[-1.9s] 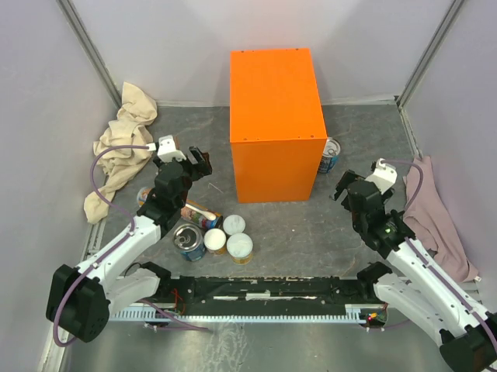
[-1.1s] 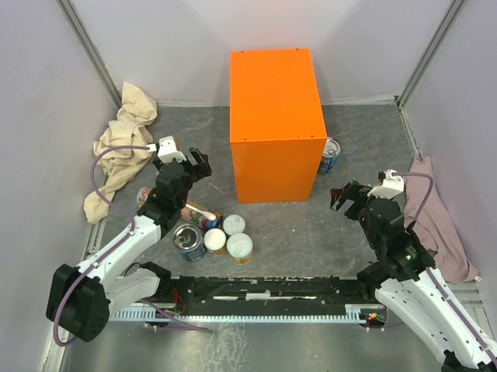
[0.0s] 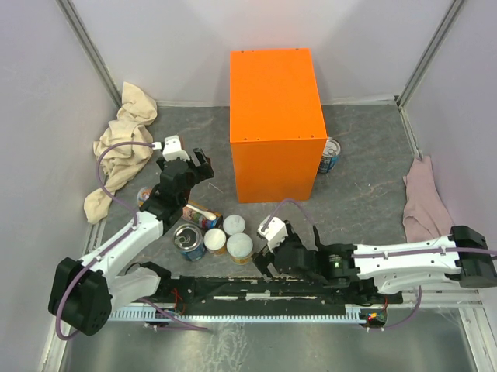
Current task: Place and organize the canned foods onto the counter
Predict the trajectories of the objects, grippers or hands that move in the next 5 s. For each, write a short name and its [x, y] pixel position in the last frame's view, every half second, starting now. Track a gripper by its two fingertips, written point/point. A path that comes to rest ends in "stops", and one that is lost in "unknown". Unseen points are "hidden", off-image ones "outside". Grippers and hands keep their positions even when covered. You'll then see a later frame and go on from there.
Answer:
robot's left gripper: [185, 164]/[208, 159] [184, 165]/[208, 160] [177, 161]/[202, 154] [157, 157]/[180, 146] [154, 159]/[178, 148] [152, 161]/[175, 150] [153, 164]/[176, 152] [153, 165]/[175, 153] stops
robot's right gripper: [255, 262]/[275, 240] [243, 267]/[262, 244] [226, 263]/[244, 239] [206, 267]/[222, 240] [193, 260]/[209, 235] [186, 256]/[201, 231] [184, 254]/[199, 230] [181, 251]/[196, 228] stops

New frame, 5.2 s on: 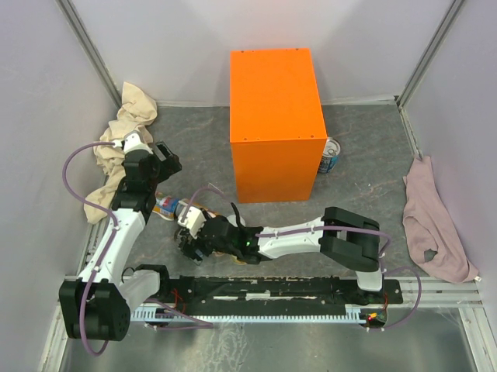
large blue-labelled can: [189, 240] [192, 243] [195, 248] [195, 249] [196, 243] [197, 235] [206, 201] [215, 164] [221, 146] [225, 130] [234, 108]
robot's right gripper: [184, 252]/[196, 228] [187, 256]/[198, 232] [190, 261]/[200, 236] [189, 259]/[200, 233] [193, 255]/[203, 228] [193, 244]/[205, 215] [198, 220]/[214, 192] [207, 174]/[228, 149] [211, 156]/[234, 132] [212, 140]/[237, 116] [222, 113]/[248, 92]

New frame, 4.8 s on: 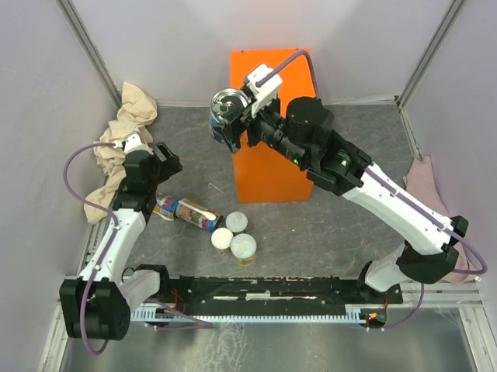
large blue-labelled can: [229, 114] [244, 95] [242, 89] [244, 83] [245, 71] [246, 59] [245, 54] [246, 54] [249, 57] stops
robot's left gripper: [155, 168]/[176, 157] [156, 168]/[178, 157] [157, 167]/[179, 157] [159, 167]/[181, 157] [161, 165]/[182, 155] [163, 166]/[184, 156] stops
robot's right gripper: [216, 122]/[243, 99] [230, 99]/[257, 83] [229, 89]/[256, 75] [231, 82]/[258, 70] [234, 68]/[261, 59] [233, 53]/[260, 44] [230, 55]/[258, 47] [231, 57]/[258, 49] [235, 62]/[262, 53] [239, 81]/[265, 72] [242, 80]/[265, 72]

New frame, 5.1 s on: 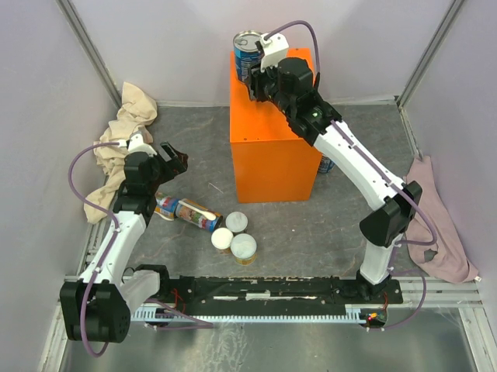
large blue-labelled can: [249, 57] [249, 55] [249, 50] stops
robot's right gripper: [246, 79]/[259, 74] [245, 75]/[250, 73] [244, 70]/[250, 68] [242, 77]/[252, 73] [254, 100]/[280, 87] [298, 113]/[331, 108] [366, 111]/[397, 128] [360, 135]/[382, 153] [339, 139]/[359, 155] [327, 136]/[348, 150] [319, 142]/[340, 155]

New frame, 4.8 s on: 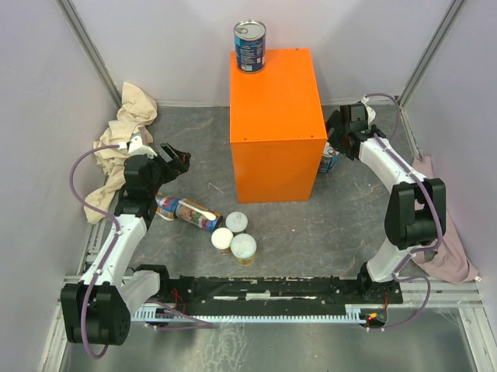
blue-labelled pull-tab can: [328, 156] [328, 156] [327, 154] [327, 154] [327, 154] [327, 154] [326, 154] [325, 152] [325, 148] stops
robot's right gripper: [322, 138]/[343, 152] [317, 142]/[339, 154] [317, 141]/[339, 151] [317, 141]/[340, 150] [317, 142]/[341, 150] [315, 143]/[338, 150] [312, 145]/[336, 151] [313, 143]/[337, 148] [315, 138]/[338, 143] [318, 141]/[342, 146] [320, 143]/[343, 147]

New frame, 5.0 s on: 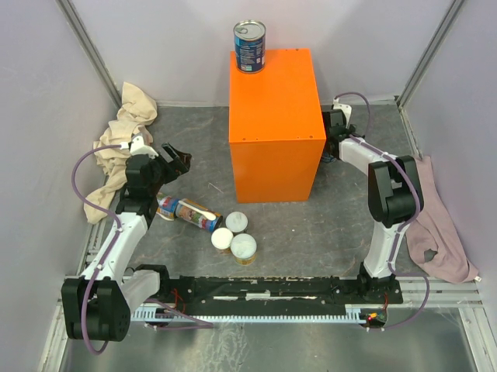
blue-labelled pull-tab can: [328, 146] [332, 146] [336, 146] [348, 130] [361, 108] [347, 87] [324, 77] [298, 74] [291, 69] [289, 66] [289, 65]
robot's right gripper: [320, 143]/[343, 147] [323, 147]/[346, 151] [328, 142]/[353, 147] [337, 135]/[364, 140] [355, 101]/[385, 108] [334, 85]/[366, 88] [311, 72]/[343, 70] [283, 77]/[314, 71] [280, 71]/[311, 64] [278, 67]/[309, 61] [279, 66]/[309, 61]

